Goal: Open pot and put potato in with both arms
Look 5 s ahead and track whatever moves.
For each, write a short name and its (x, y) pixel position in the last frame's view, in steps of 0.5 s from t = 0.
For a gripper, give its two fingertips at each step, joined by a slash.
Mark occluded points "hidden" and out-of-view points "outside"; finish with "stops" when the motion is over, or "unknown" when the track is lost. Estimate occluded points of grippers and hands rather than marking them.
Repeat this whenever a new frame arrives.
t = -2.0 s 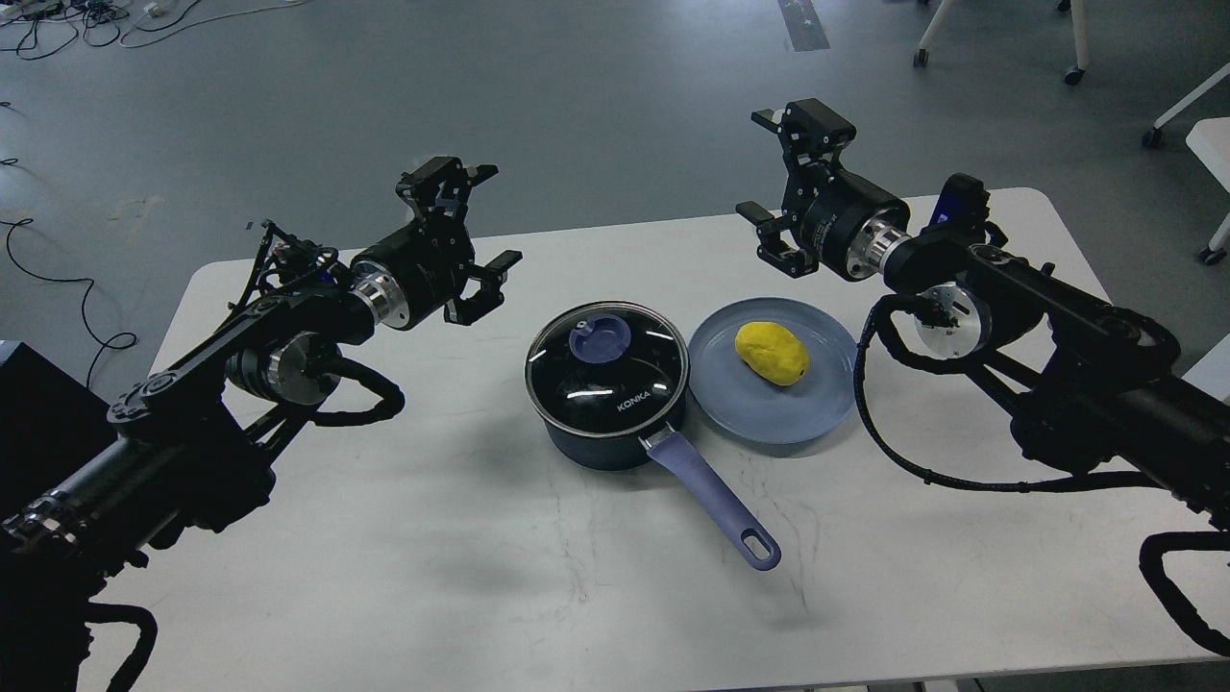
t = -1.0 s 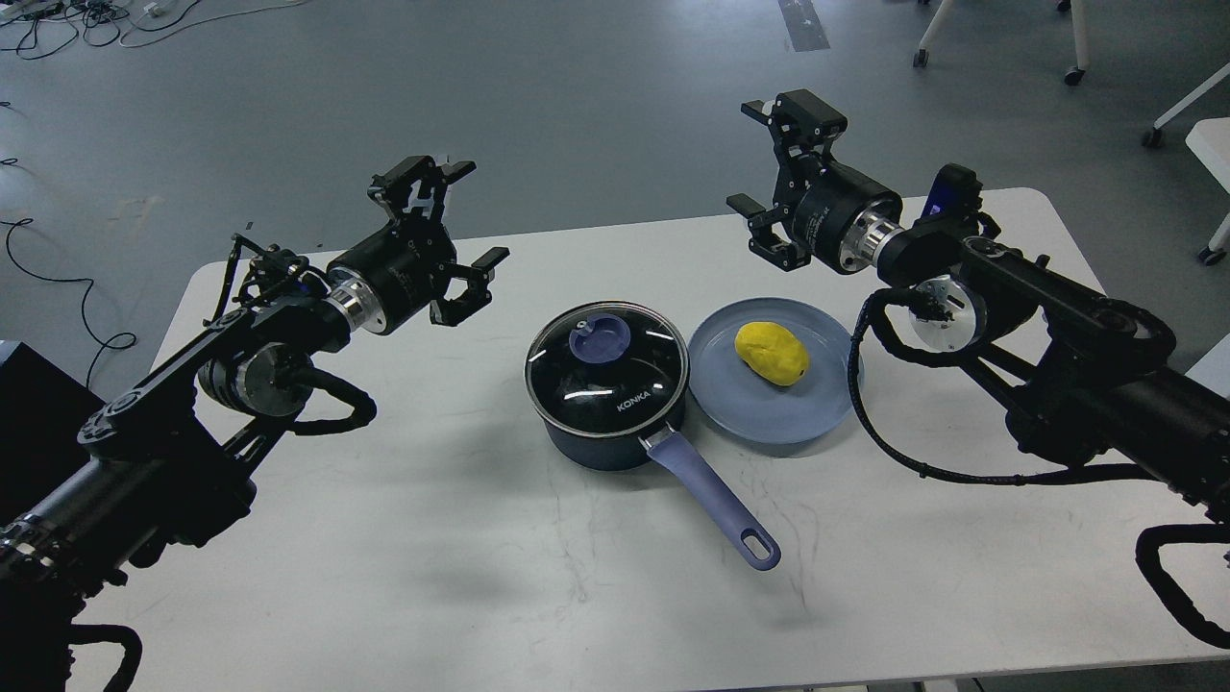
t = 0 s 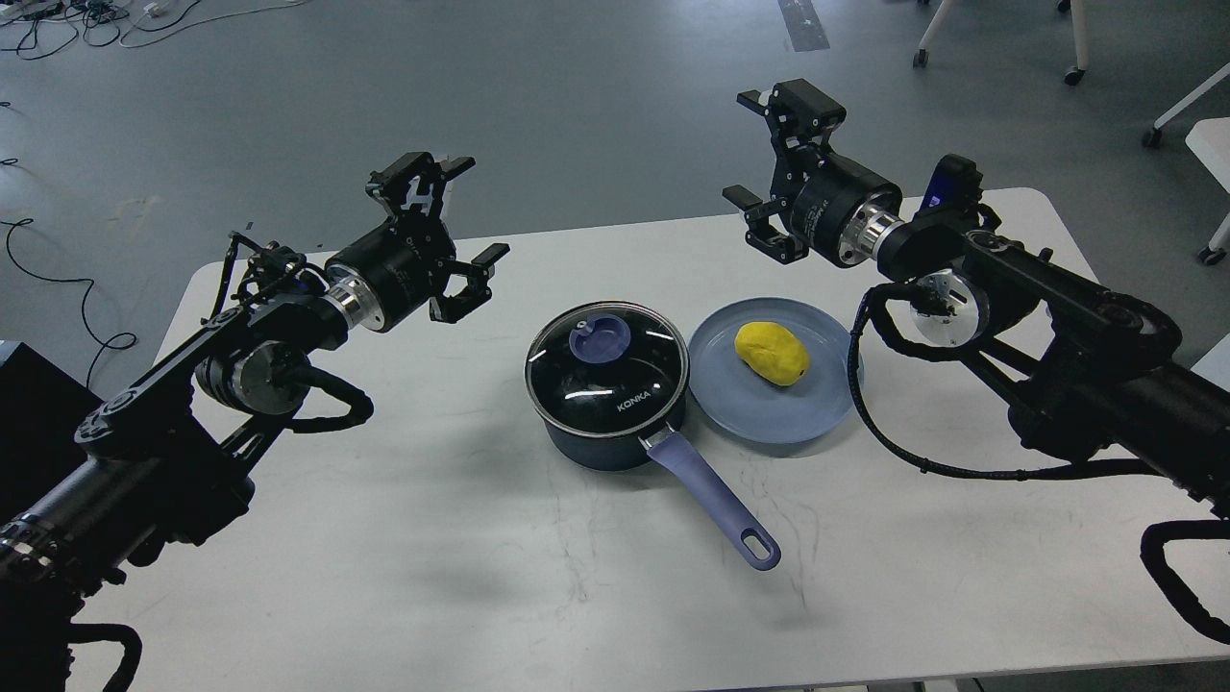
glass lid with blue knob: (605, 367) (605, 367) (605, 367) (605, 367) (605, 367) (609, 367) (609, 367) (609, 364) (608, 348) (608, 332) (490, 310)
robot's left gripper: (470, 159)/(505, 238) (432, 126)/(454, 202) (474, 94)/(450, 134) (609, 293)/(553, 245) (640, 331)/(588, 271) (637, 361)/(587, 306) (636, 379)/(589, 326) (636, 377)/(591, 329) (611, 351)/(601, 341) (628, 333)/(618, 322) (456, 243)/(449, 236)
robot's right gripper: (738, 96)/(722, 184) (753, 90)/(737, 178) (833, 58)/(806, 148) (897, 91)/(864, 175) (906, 95)/(872, 179) (920, 92)/(886, 176) (930, 90)/(896, 174) stops

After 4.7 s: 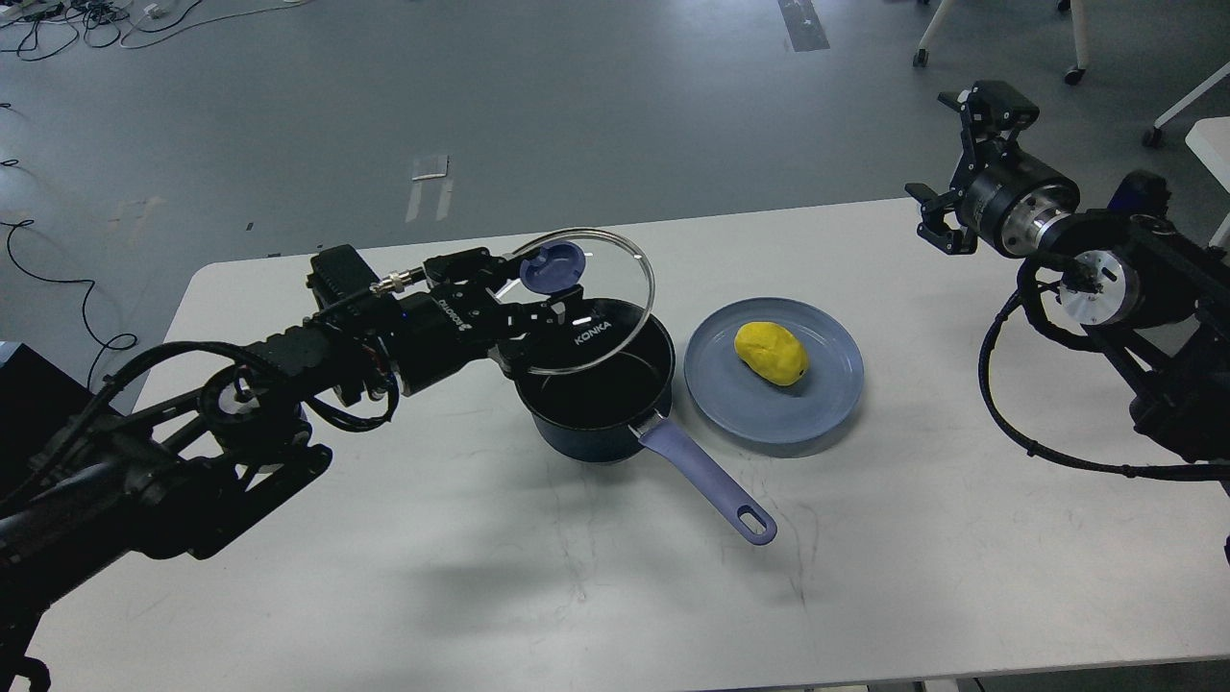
glass lid with blue knob: (573, 300) (424, 319) (329, 369) (364, 401) (398, 433) (407, 439) stops
robot's left gripper: (580, 287)/(571, 277) (397, 263)/(389, 256) (330, 359)/(322, 356) (381, 402)/(374, 398) (416, 428)/(392, 415) (437, 431)/(381, 407) (311, 272)/(252, 279) (237, 91)/(263, 169) (299, 107)/(338, 195) (295, 88)/(353, 171) (296, 101)/(353, 183)
robot's right gripper: (940, 94)/(907, 177) (935, 94)/(902, 178) (935, 96)/(902, 180) (937, 101)/(905, 184) (957, 95)/(924, 179) (960, 97)/(927, 181) (938, 107)/(915, 190) (883, 134)/(901, 197) (785, 255)/(842, 254) (752, 322)/(811, 307) (733, 355)/(785, 337)

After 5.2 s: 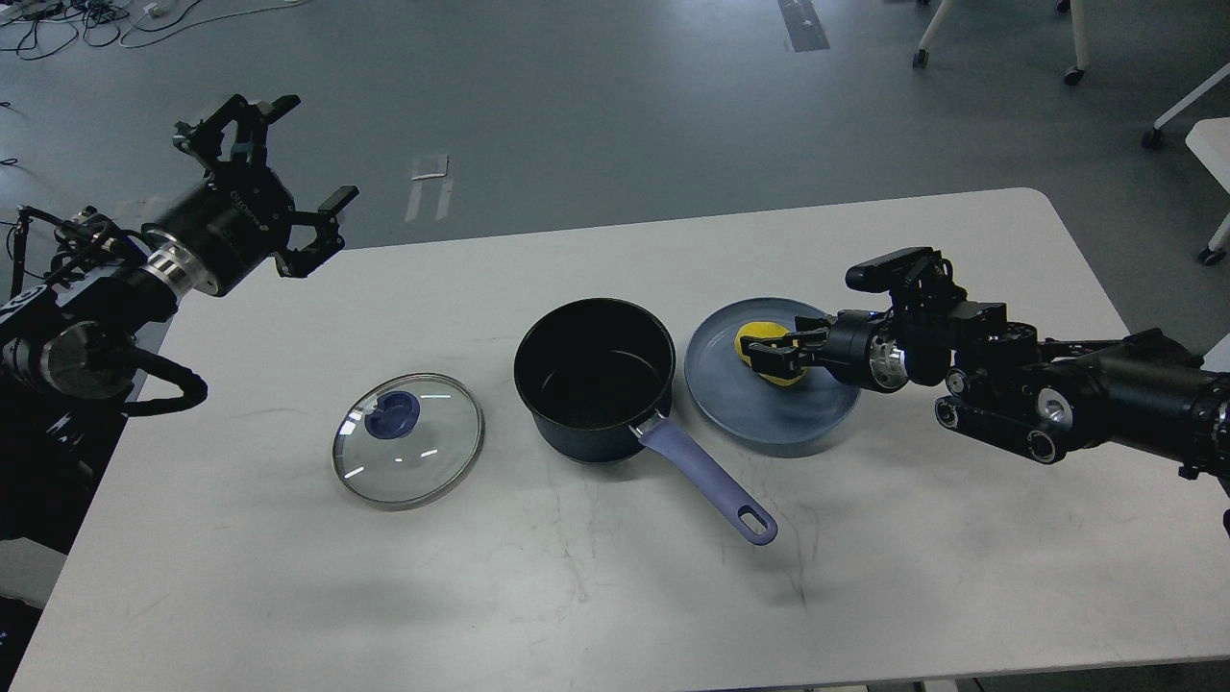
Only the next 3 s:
yellow potato: (771, 352) (757, 358) (689, 217) (578, 295) (578, 357) (578, 387) (578, 392)
robot's left gripper: (292, 97)/(350, 180) (297, 101)/(355, 183) (297, 101)/(354, 183) (302, 97)/(360, 181) (317, 106)/(372, 188) (326, 83)/(394, 160) (374, 108)/(436, 181)
robot's right gripper: (747, 347)/(778, 336) (738, 363)/(756, 356) (671, 221)/(690, 208) (555, 330)/(605, 281) (551, 279)/(607, 248) (656, 4)/(662, 96) (720, 39)/(706, 132)

